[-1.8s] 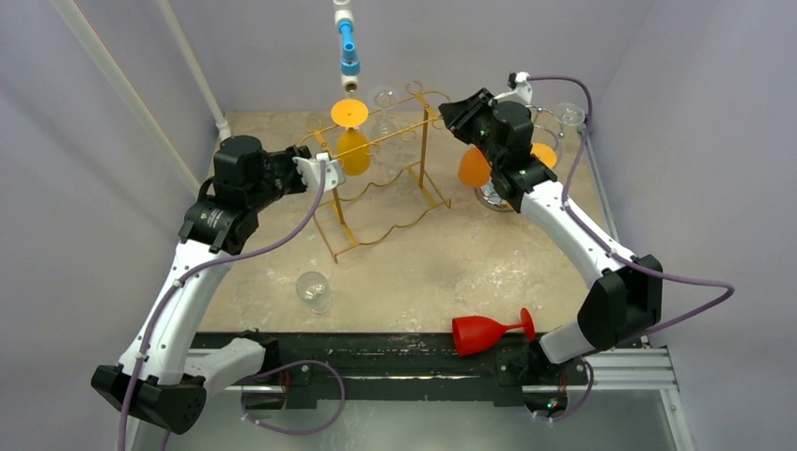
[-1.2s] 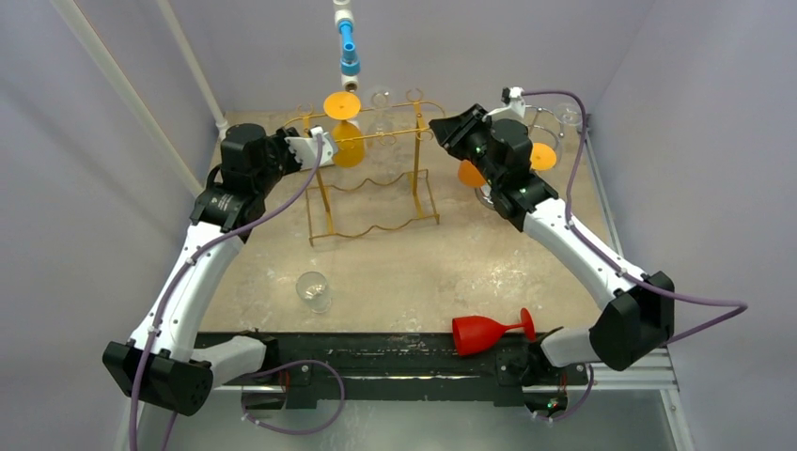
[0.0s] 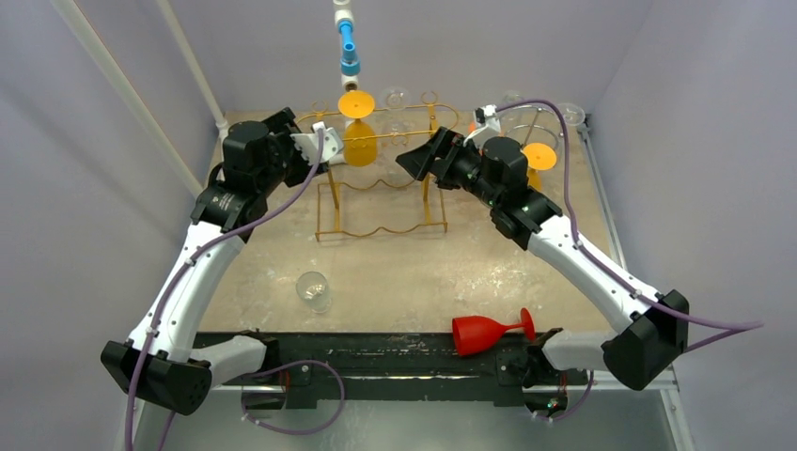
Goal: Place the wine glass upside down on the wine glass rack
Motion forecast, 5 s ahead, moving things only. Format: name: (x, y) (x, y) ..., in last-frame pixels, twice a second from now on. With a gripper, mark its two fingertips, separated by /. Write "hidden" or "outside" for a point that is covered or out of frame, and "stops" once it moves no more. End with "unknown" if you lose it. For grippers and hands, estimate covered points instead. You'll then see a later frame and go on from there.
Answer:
clear ribbed wine glass: (313, 290) (313, 290) (313, 290) (313, 290) (313, 281) (316, 238) (311, 192) (304, 144) (303, 127) (305, 126) (325, 138)
robot's left gripper: (282, 122)/(304, 153) (267, 114)/(300, 151) (298, 223)/(311, 257) (303, 266)/(309, 292) (308, 284)/(309, 288) (309, 222)/(310, 227) (305, 150)/(309, 155) (279, 125)/(284, 129) (277, 124)/(282, 127) (278, 124)/(283, 127) (282, 129)/(288, 133)
robot's right gripper: (399, 157)/(425, 164) (419, 151)/(446, 157) (451, 121)/(477, 126) (450, 135)/(478, 139) (442, 141)/(470, 146) (435, 146)/(457, 151) (400, 135)/(413, 135) (339, 155)/(343, 152) (305, 155)/(304, 148) (285, 149)/(278, 143) (291, 151)/(283, 148)

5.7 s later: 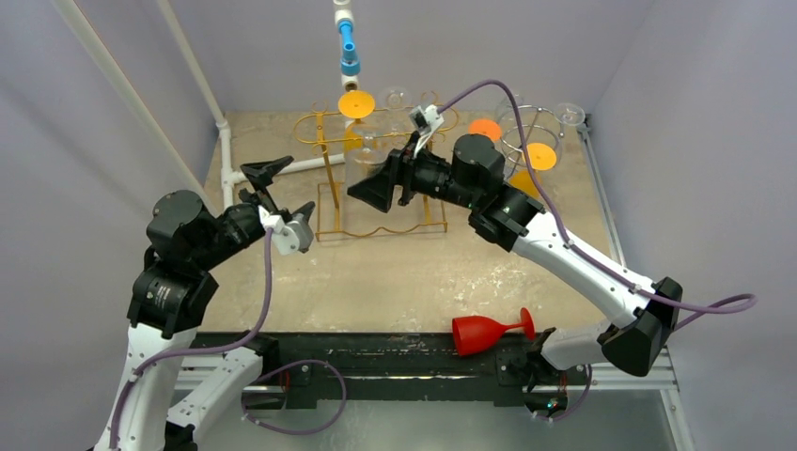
clear ribbed wine glass: (364, 162) (366, 186) (360, 189) (361, 178) (363, 165) stops
robot's left gripper: (293, 157)/(315, 201) (306, 174)/(324, 218) (314, 178)/(327, 216) (291, 158)/(312, 193) (285, 152)/(309, 187) (286, 152)/(309, 187) (284, 153)/(308, 187) (284, 154)/(306, 187) (305, 151)/(321, 183) (305, 131)/(321, 159) (312, 139)/(317, 149)
robot's right gripper: (351, 186)/(368, 171) (372, 227)/(386, 204) (364, 215)/(379, 191) (357, 202)/(374, 179) (363, 186)/(381, 166) (358, 189)/(375, 170) stops

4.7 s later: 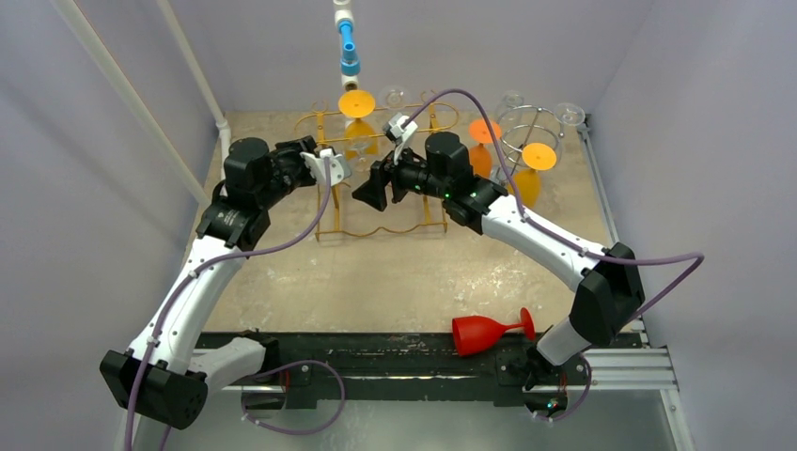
clear ribbed wine glass: (359, 168) (359, 167) (359, 165) (359, 163) (360, 162) (366, 165) (381, 165) (415, 154) (436, 147) (423, 153) (410, 158)
robot's left gripper: (312, 139)/(319, 152) (312, 139)/(317, 148) (313, 139)/(316, 148) (315, 142)/(319, 150) (316, 141)/(319, 149) (319, 142)/(321, 149) (321, 146)/(322, 148) (321, 146)/(322, 148) (322, 148)/(323, 149) (325, 155)/(326, 157) (326, 158)/(327, 160)
robot's right gripper: (355, 191)/(373, 172) (354, 186)/(371, 168) (352, 184)/(369, 167) (356, 184)/(372, 167) (356, 182)/(371, 165) (362, 183)/(379, 165) (376, 186)/(394, 168) (409, 170)/(429, 155) (426, 170)/(444, 155) (407, 188)/(422, 169) (404, 182)/(419, 162)

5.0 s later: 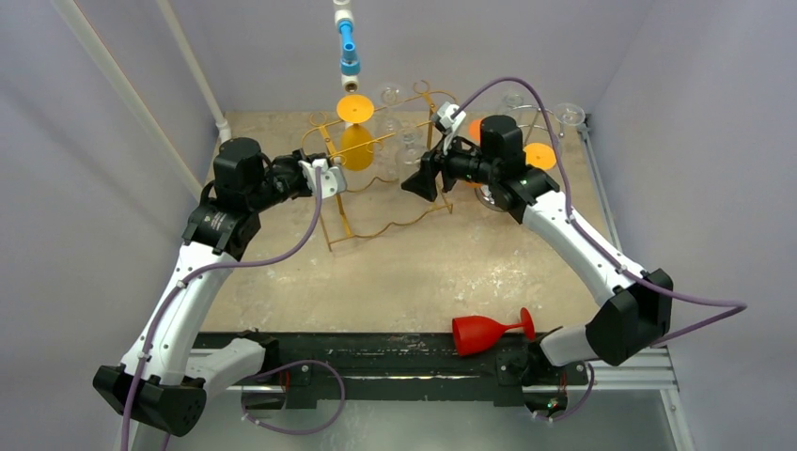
clear ribbed wine glass: (410, 158) (411, 155) (412, 152) (395, 166) (369, 187) (354, 195) (353, 194) (351, 190) (347, 185) (372, 178) (423, 187)
robot's right gripper: (404, 182)/(419, 162) (408, 178)/(423, 159) (406, 177)/(421, 158) (408, 175)/(424, 156) (364, 216)/(376, 192) (347, 218)/(358, 196) (353, 222)/(363, 198) (345, 214)/(354, 189) (344, 209)/(352, 186) (361, 209)/(370, 185) (411, 207)/(428, 191)

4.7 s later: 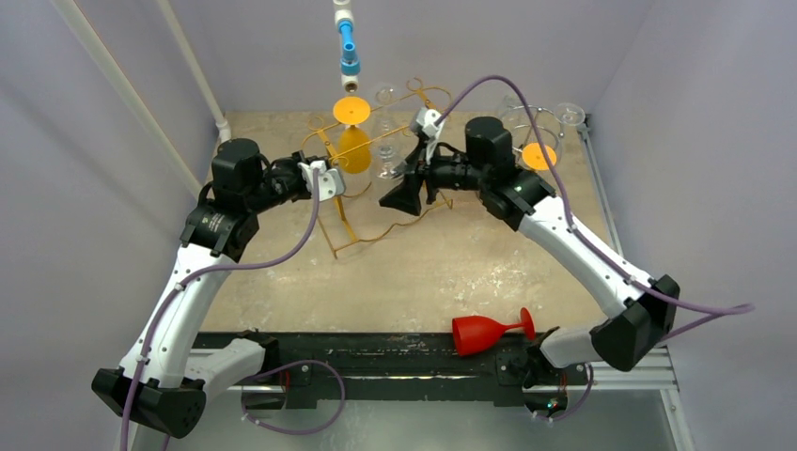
clear ribbed wine glass: (390, 174) (447, 195) (463, 209) (476, 219) (470, 217) (468, 216) (471, 216) (480, 221) (488, 226) (493, 229) (494, 230)
robot's left gripper: (328, 160)/(329, 162) (315, 144)/(332, 179) (301, 124)/(329, 169) stops
robot's right gripper: (381, 198)/(392, 174) (431, 224)/(452, 214) (459, 242)/(483, 242) (459, 234)/(484, 238) (448, 241)/(481, 244) (456, 207)/(490, 215) (518, 160)/(548, 174) (522, 189)/(556, 202) (510, 186)/(546, 193) (516, 193)/(541, 196) (523, 190)/(549, 195)

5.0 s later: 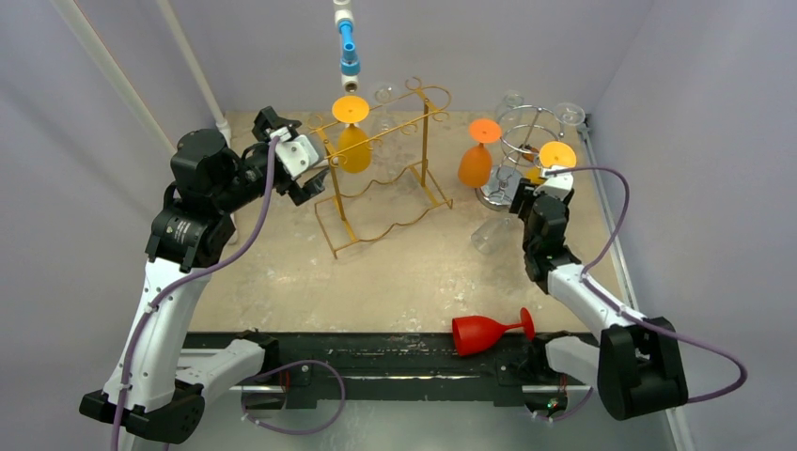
yellow wine glass: (540, 177) (501, 190) (427, 192) (373, 186) (378, 182) (379, 177) (377, 175) stops
robot's right gripper: (523, 189)/(549, 194) (492, 207)/(518, 208) (417, 222)/(437, 206) (372, 216)/(386, 196) (381, 215)/(395, 195) (384, 206)/(398, 187) (381, 208)/(395, 189) (382, 206)/(395, 187) (387, 207)/(410, 182) (433, 207)/(467, 203) (461, 226)/(493, 245)

